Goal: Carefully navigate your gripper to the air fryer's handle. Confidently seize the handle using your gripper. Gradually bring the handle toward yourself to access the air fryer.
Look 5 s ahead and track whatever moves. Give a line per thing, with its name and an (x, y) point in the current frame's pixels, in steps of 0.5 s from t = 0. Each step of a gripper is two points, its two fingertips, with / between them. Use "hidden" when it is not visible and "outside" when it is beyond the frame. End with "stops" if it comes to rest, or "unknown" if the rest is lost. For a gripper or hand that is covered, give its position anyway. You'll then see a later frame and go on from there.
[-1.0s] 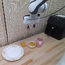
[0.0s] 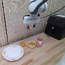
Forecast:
gripper: (34, 27)/(29, 28) (34, 27)/(29, 28) (35, 28)/(28, 27) (36, 28)/(30, 27) (38, 30)/(34, 29) (41, 31)/(37, 29) (44, 28)/(40, 27) (46, 28)/(42, 27) (50, 29)/(45, 27) (53, 28)/(48, 27) (54, 29)/(50, 27)

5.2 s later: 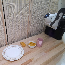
black air fryer drawer: (55, 31) (55, 31) (55, 31) (55, 31) (54, 31) (54, 31) (53, 32) (53, 32) (52, 32) (52, 33) (50, 34)
gripper: (55, 29)/(51, 28) (55, 31)/(51, 29) (54, 31)/(52, 31) (54, 31)/(52, 31) (53, 32)/(51, 31) (51, 33)/(50, 32) (51, 33)/(49, 32) (50, 34)/(48, 33) (49, 34)/(47, 33) (49, 35)/(47, 34) (46, 36)/(44, 36)

